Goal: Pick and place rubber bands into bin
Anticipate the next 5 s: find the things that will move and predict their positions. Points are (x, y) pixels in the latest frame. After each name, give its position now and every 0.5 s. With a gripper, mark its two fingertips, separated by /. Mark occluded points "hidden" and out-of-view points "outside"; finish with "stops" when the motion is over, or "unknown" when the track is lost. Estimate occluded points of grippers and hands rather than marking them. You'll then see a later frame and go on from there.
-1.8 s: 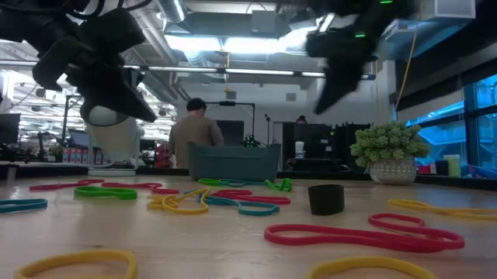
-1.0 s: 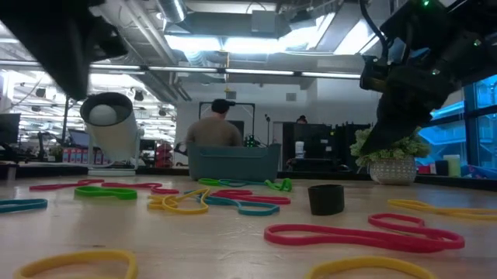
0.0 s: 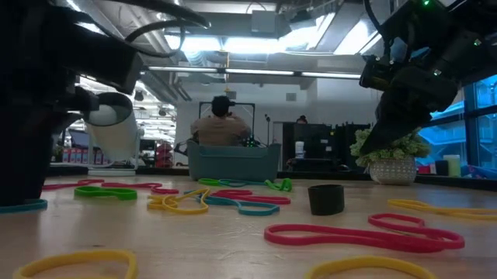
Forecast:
teal rubber band: (21, 205) (8, 174) (48, 151) (196, 116) hidden hidden hidden hidden hidden hidden hidden
robot's left gripper: (20, 210)/(4, 217) (3, 159)/(3, 159) (111, 75)/(111, 75) (200, 90)/(199, 90) (230, 100)/(230, 100) (236, 113)/(236, 113) (235, 173)/(235, 173) (235, 171)/(238, 171) (227, 150)/(232, 151) (207, 109)/(207, 109) (135, 125)/(135, 125)

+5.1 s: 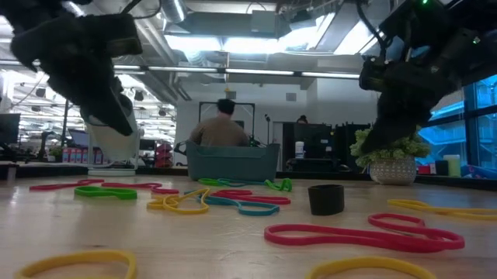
wide black band: hidden hidden hidden hidden hidden (326, 91) (269, 104) hidden hidden hidden hidden
robot's left gripper: (131, 134)/(131, 134) (121, 143)/(121, 143) (122, 143)/(122, 143) (123, 142)/(123, 142) (127, 140)/(127, 140) (127, 141)/(127, 141) (128, 140)/(128, 140) (127, 141)/(127, 141) (127, 141)/(127, 141) (134, 138)/(134, 138) (133, 138)/(133, 138)
robot's right gripper: (363, 152)/(363, 152) (482, 134)/(482, 135) outside outside outside (377, 100)/(377, 100) (266, 106)/(266, 106) (237, 150)/(238, 150) (237, 153)/(242, 153) (265, 103)/(265, 104) (366, 124)/(366, 125)

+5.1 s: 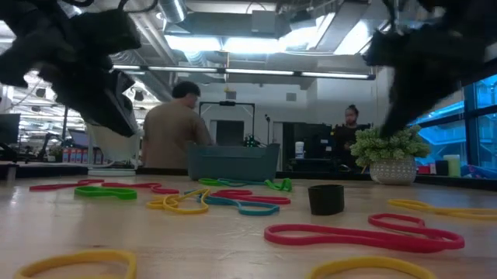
green rubber band: (106, 192) (106, 192) (135, 161) (164, 129) (193, 98) hidden hidden hidden hidden hidden hidden
robot's left gripper: (132, 135)/(132, 135) (135, 133)/(135, 133) (117, 189)/(108, 193) (110, 195)/(109, 195) (195, 101)/(195, 101) (212, 121)/(212, 121) (215, 159)/(216, 160) (216, 150)/(218, 152) (210, 107)/(210, 107) (137, 112)/(137, 112) (122, 130)/(122, 130)
robot's right gripper: (381, 140)/(381, 140) (400, 176)/(400, 176) (399, 174)/(398, 174) (397, 173)/(397, 173) (388, 168)/(388, 168) (388, 168)/(388, 168) (388, 168)/(388, 168) (388, 168)/(387, 168) (387, 167)/(387, 167) (386, 166)/(386, 166) (398, 142)/(398, 142)

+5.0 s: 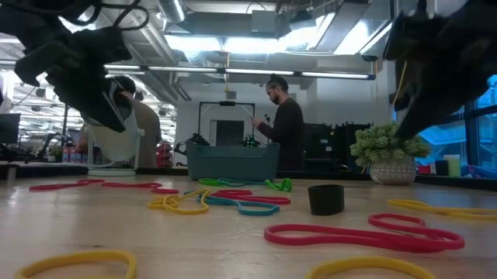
yellow rubber band: (445, 210) (445, 210) (445, 210) (447, 207) (442, 166) (412, 74) hidden hidden (242, 146) hidden hidden
robot's left gripper: (123, 131)/(123, 131) (130, 128)/(130, 128) (135, 124)/(135, 124) (137, 121)/(137, 121) (140, 121)/(140, 121) (145, 118)/(145, 118) (146, 117)/(146, 117) (146, 117)/(146, 117) (146, 117)/(146, 117) (146, 117)/(146, 117) (150, 105)/(150, 105)
robot's right gripper: (402, 140)/(402, 140) (479, 173)/(473, 173) outside/(491, 222) outside (465, 135)/(465, 135) (352, 64)/(352, 64) (282, 48)/(282, 48) (250, 121)/(250, 121) (250, 145)/(253, 145) (261, 137)/(265, 137) (325, 126)/(325, 127)

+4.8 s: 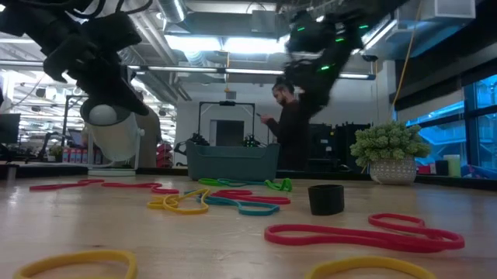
robot's left gripper: (147, 114)/(147, 114) (144, 108)/(144, 108) (59, 114)/(59, 114) outside outside outside outside outside outside outside (163, 89)/(163, 89)
robot's right gripper: (293, 128)/(293, 128) (360, 141)/(360, 141) (380, 155)/(380, 155) stops

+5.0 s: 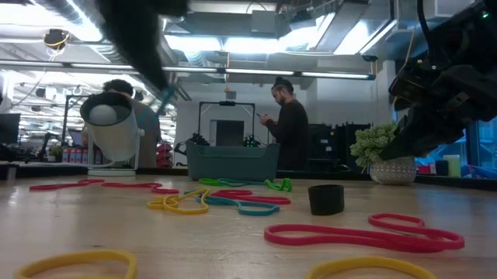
teal rubber band: (157, 107) (221, 118) (241, 149) hidden hidden hidden hidden hidden hidden hidden hidden
robot's left gripper: (163, 89)/(163, 89) (225, 105)/(225, 105) (243, 141)/(243, 141) (218, 138)/(220, 138) (193, 101)/(193, 101) (133, 129)/(133, 129) (125, 148)/(125, 148) (135, 144)/(135, 144) (141, 141)/(141, 141) stops
robot's right gripper: (381, 156)/(380, 157) (380, 155)/(380, 156) (376, 154)/(375, 154) (377, 155)/(376, 156) (376, 154)/(376, 155) (365, 136)/(365, 136) (421, 142)/(421, 142) outside outside outside outside

